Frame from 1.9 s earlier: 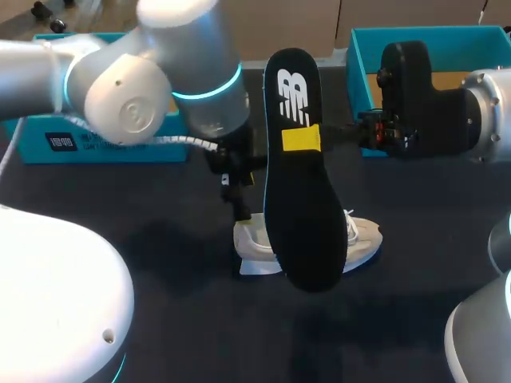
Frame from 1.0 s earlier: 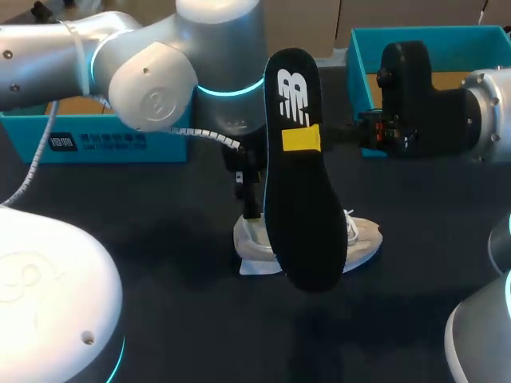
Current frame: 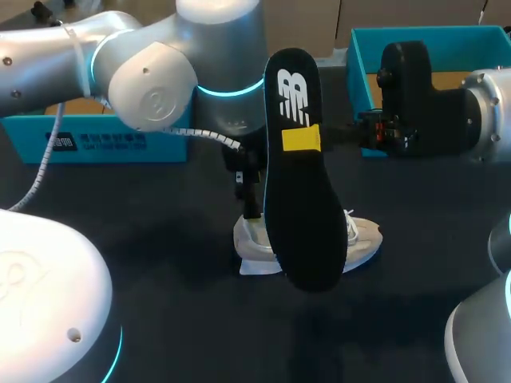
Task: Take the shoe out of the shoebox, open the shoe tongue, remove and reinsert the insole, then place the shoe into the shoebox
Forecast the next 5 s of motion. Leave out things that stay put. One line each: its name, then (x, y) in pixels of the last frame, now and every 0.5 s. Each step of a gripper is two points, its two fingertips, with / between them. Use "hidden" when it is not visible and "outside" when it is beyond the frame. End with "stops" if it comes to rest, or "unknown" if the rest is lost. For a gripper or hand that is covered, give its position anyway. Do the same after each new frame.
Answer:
white and beige sneaker: (307, 243) (307, 243) (307, 243) (307, 243) (307, 243) (302, 238) (295, 235) (292, 234) (285, 227) (279, 227) (275, 233)
robot's left gripper: (254, 184)/(255, 220) (274, 183)/(274, 219) (280, 191)/(278, 222) (289, 202)/(287, 230) (293, 219)/(293, 226) (294, 222)/(293, 223) (287, 215)/(286, 216) (287, 212)/(286, 212) (283, 210)/(281, 210) (283, 202)/(282, 201) (285, 218)/(283, 217)

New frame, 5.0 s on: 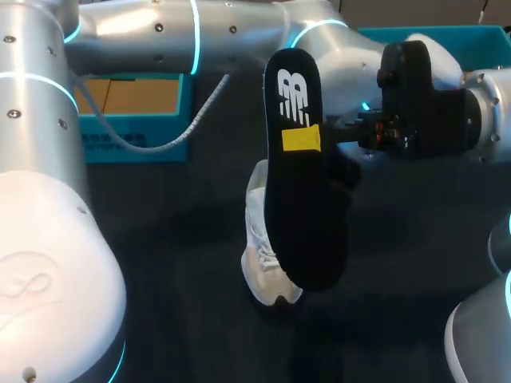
white and beige sneaker: (275, 233) (274, 239) (273, 246) stops
black and blue insole: (303, 175) (303, 175) (303, 175) (315, 171) (335, 165) (355, 158) (361, 168) (346, 176) (338, 159) (338, 157) (342, 147)
robot's left gripper: (285, 218)/(283, 217) (285, 232)/(283, 232) (304, 231)/(282, 222) (318, 203)/(280, 195) (318, 172)/(275, 169) (299, 153)/(251, 153) (285, 142)/(236, 148) (277, 131)/(228, 143) (270, 125)/(222, 144) (268, 126)/(222, 146) (274, 115)/(231, 139)
robot's right gripper: (282, 143)/(282, 142) (282, 143)/(282, 142) (282, 143)/(282, 142) (282, 143)/(282, 142) (293, 130)/(293, 130) (341, 116)/(340, 116) (358, 125)/(358, 126) (341, 133)/(340, 133) (328, 119)/(328, 120) (328, 118)/(328, 119) (336, 109)/(335, 109)

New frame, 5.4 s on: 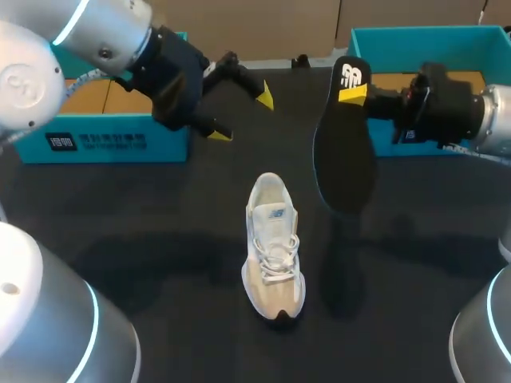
black and blue insole: (345, 138) (341, 134) (336, 130) (317, 117) (294, 112) (281, 114) (280, 110) (271, 110) (261, 110) stops
robot's left gripper: (270, 106)/(233, 135) (270, 93)/(243, 129) (275, 82)/(259, 123) (279, 88)/(269, 128) (281, 89)/(276, 130) (280, 98)/(278, 113) (282, 103)/(281, 106) (273, 104)/(273, 107) (262, 103)/(262, 106) stops
robot's right gripper: (339, 99)/(339, 100) (330, 89)/(330, 90) (332, 89)/(332, 90) (311, 83)/(311, 84) (285, 78)/(285, 79) (272, 81)/(272, 82) (270, 77)/(271, 90) (295, 82)/(298, 124) (326, 94)/(326, 132) (342, 93)/(340, 131) (336, 94)/(334, 131)

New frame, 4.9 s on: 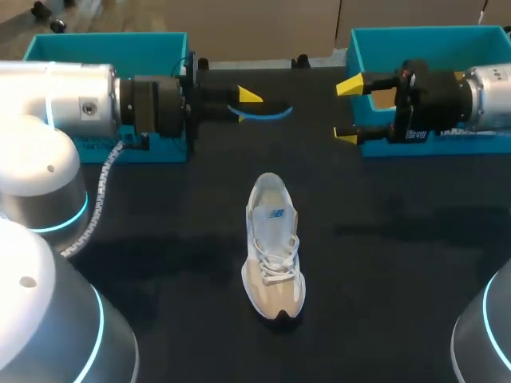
black and blue insole: (259, 110) (262, 108) (261, 105) (261, 107) (262, 117) (264, 131) (266, 138) (267, 141) (268, 143) stops
robot's left gripper: (261, 102)/(261, 106) (262, 101)/(262, 105) (262, 100)/(262, 103) (262, 96)/(262, 98) (262, 104)/(262, 104) (267, 112)/(266, 111) (268, 117)/(268, 116) (268, 119)/(268, 117) (270, 121)/(270, 119) stops
robot's right gripper: (337, 94)/(335, 131) (333, 97)/(331, 133) (334, 99)/(332, 136) (334, 101)/(332, 138) (333, 102)/(332, 140) (332, 100)/(333, 137) (328, 96)/(332, 133) (315, 85)/(328, 121) (299, 67)/(323, 102) (289, 57)/(325, 88) (277, 59)/(325, 83)

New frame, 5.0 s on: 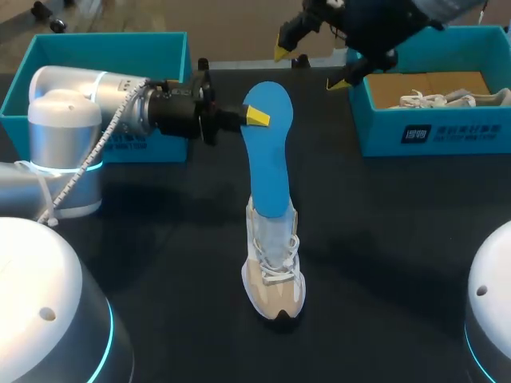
robot's right gripper: (277, 59)/(325, 83) (272, 62)/(328, 77) (258, 68)/(317, 76) (252, 77)/(310, 79) (249, 76)/(308, 78) (250, 75)/(309, 78) (272, 78)/(330, 84) (285, 80)/(340, 91) (305, 81)/(354, 99) (319, 94)/(360, 116) (325, 102)/(355, 127)

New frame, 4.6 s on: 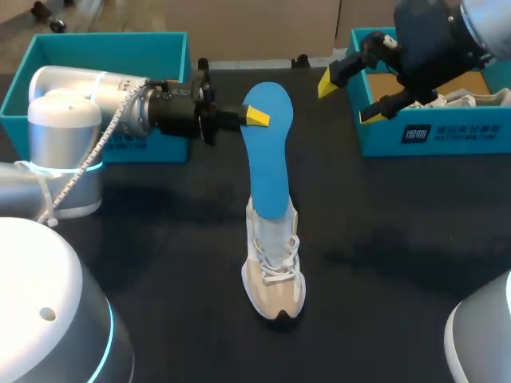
black and blue insole: (267, 147) (267, 147) (267, 147) (267, 147) (267, 144) (263, 132) (257, 117) (254, 111) (252, 112) (251, 118) (251, 123)
robot's left gripper: (268, 123)/(268, 121) (268, 123)/(268, 121) (268, 123)/(268, 121) (268, 123)/(268, 121) (268, 123)/(268, 121) (263, 113)/(263, 112) (255, 108)/(255, 108) (254, 106)/(253, 108) (254, 110)/(254, 112) (251, 114)/(251, 117) (251, 121)/(251, 125)
robot's right gripper: (321, 95)/(359, 117) (327, 103)/(354, 129) (332, 116)/(350, 144) (333, 123)/(344, 152) (333, 129)/(342, 159) stops

